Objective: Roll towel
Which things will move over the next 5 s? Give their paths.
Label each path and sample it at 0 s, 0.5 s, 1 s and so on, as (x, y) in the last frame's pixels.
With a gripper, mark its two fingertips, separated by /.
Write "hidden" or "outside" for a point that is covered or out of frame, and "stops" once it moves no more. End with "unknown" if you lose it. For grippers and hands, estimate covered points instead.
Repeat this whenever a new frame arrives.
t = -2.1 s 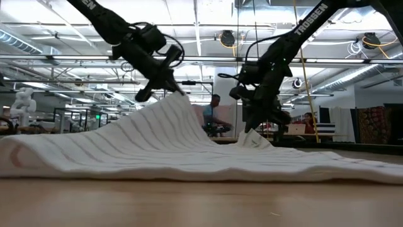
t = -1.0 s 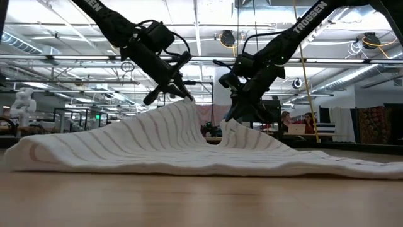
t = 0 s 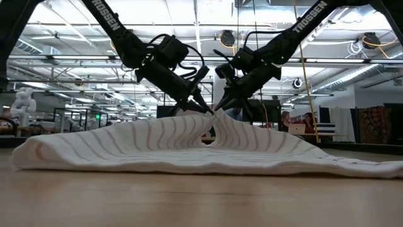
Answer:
white striped towel: (198, 149) (198, 149) (198, 150) (198, 151) (199, 152) (200, 154) (202, 154) (203, 154) (201, 153) (196, 146) (195, 133)
robot's left gripper: (212, 113)/(212, 113) (215, 107)/(216, 107) (214, 110)/(220, 101) (206, 99)/(211, 84) (202, 115)/(214, 105) (208, 136)/(220, 129) (218, 115)/(218, 115) (213, 131)/(220, 129) (207, 146)/(211, 146) (207, 115)/(207, 115) (219, 93)/(219, 93)
robot's right gripper: (215, 111)/(215, 111) (217, 115)/(217, 115) (218, 116)/(218, 116) (220, 118)/(220, 118) (222, 119)/(222, 119) (224, 120)/(224, 120) (233, 118)/(233, 118) (236, 117)/(236, 117) (236, 117)/(236, 117) (237, 118)/(238, 118) (239, 126)/(239, 126)

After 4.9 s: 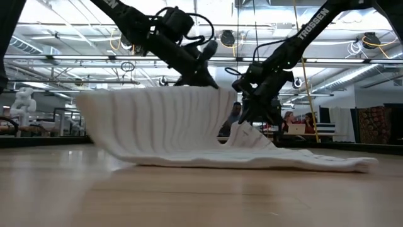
white striped towel: (195, 134) (196, 132) (186, 132) (161, 133) (167, 140) (173, 141) (173, 144) (174, 147) stops
robot's left gripper: (218, 88)/(218, 88) (219, 92)/(219, 92) (179, 60)/(179, 60) (164, 79)/(164, 79) (186, 99)/(186, 99) (182, 104)/(182, 104) (171, 109)/(171, 109) (167, 122)/(167, 122) (166, 122)/(166, 122) (130, 122)/(141, 120) (106, 148)/(119, 142)
robot's right gripper: (239, 124)/(239, 124) (244, 130)/(244, 130) (219, 103)/(219, 103) (207, 99)/(207, 99) (229, 122)/(229, 122) (238, 124)/(238, 125) (244, 129)/(244, 129) stops

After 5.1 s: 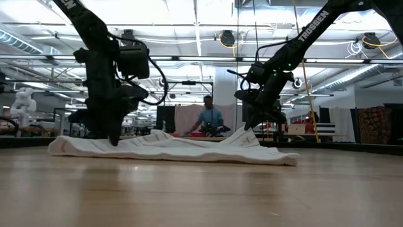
white striped towel: (174, 148) (163, 150) (164, 151) (168, 152) (170, 153) (171, 153) (173, 153) (174, 153) (174, 152) (175, 149) (177, 148)
robot's left gripper: (104, 148)/(113, 145) (82, 131)/(83, 131) (81, 125)/(99, 112) (119, 119)/(134, 113) (144, 134)/(156, 127) (144, 134)/(156, 128) (149, 144)/(156, 140) (158, 139)/(158, 138) (172, 131)/(172, 131) (188, 116)/(188, 115) (197, 112)/(197, 111)
robot's right gripper: (246, 130)/(246, 130) (249, 132)/(249, 132) (247, 133)/(247, 133) (251, 135)/(251, 135) (250, 134)/(250, 135) (251, 135)/(251, 135) (252, 135)/(252, 135) (256, 137)/(258, 137) (246, 111)/(253, 117) (221, 96)/(226, 103) (214, 93)/(221, 102)

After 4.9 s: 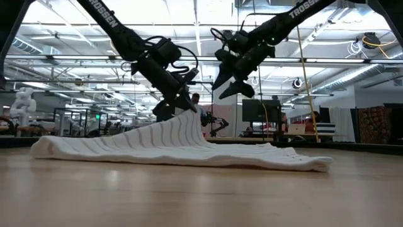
robot's left gripper: (196, 112)/(196, 111) (203, 104)/(204, 104) (211, 113)/(211, 113) (217, 109)/(217, 109) (218, 109)/(218, 108) (218, 109)/(218, 108) (218, 108)/(219, 108) (219, 108)/(219, 107) (200, 114)/(207, 105) (107, 112)/(122, 103) (62, 128)/(87, 122)
robot's right gripper: (212, 91)/(219, 99) (212, 96)/(220, 105) (216, 97)/(220, 104) (221, 101)/(218, 103) (217, 103)/(212, 101) (218, 104)/(214, 103) (219, 108)/(213, 107) (214, 113)/(213, 112) (215, 113)/(215, 113) (216, 114)/(216, 114) (218, 115)/(218, 115)

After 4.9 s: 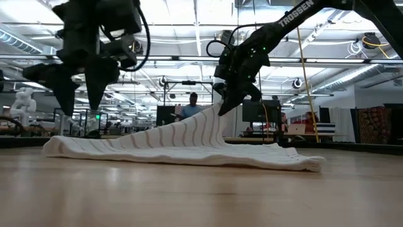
white striped towel: (184, 146) (184, 146) (185, 146) (174, 145) (166, 141) (175, 137) (195, 134) (206, 131) (218, 128) (231, 130) (240, 132)
robot's left gripper: (69, 116)/(92, 110) (52, 141)/(79, 134) (57, 164)/(78, 159) (50, 150)/(52, 150) (49, 130)/(50, 129) (81, 115)/(81, 114) (119, 116)/(118, 116) (145, 109)/(145, 109) (151, 103)/(152, 102) (142, 110)/(144, 108) (143, 121)/(143, 121)
robot's right gripper: (218, 115)/(218, 115) (218, 115)/(218, 115) (218, 115)/(218, 115) (223, 117)/(223, 117) (232, 111)/(232, 111) (244, 104)/(244, 104) (259, 103)/(259, 103) (271, 100)/(271, 100) stops

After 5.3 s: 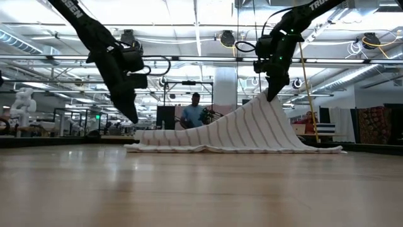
white striped towel: (240, 132) (239, 132) (238, 132) (233, 131) (225, 129) (217, 128) (216, 125) (217, 123) (213, 124) (207, 129) (208, 134)
robot's left gripper: (136, 122)/(136, 121) (141, 132)/(140, 134) (141, 141)/(141, 141) (148, 106)/(148, 106) (150, 87)/(150, 87) (154, 88)/(154, 88) (148, 91)/(148, 91) (148, 89)/(148, 89) (141, 92)/(141, 92) (139, 103)/(139, 103) (140, 110)/(140, 110)
robot's right gripper: (269, 101)/(269, 101) (269, 101)/(269, 101) (268, 101)/(268, 101) (271, 102)/(271, 102) (293, 102)/(293, 102) (278, 104)/(278, 104) (284, 105)/(284, 105) (286, 104)/(286, 104) (281, 94)/(281, 94) (266, 111)/(266, 111) (279, 119)/(279, 119)

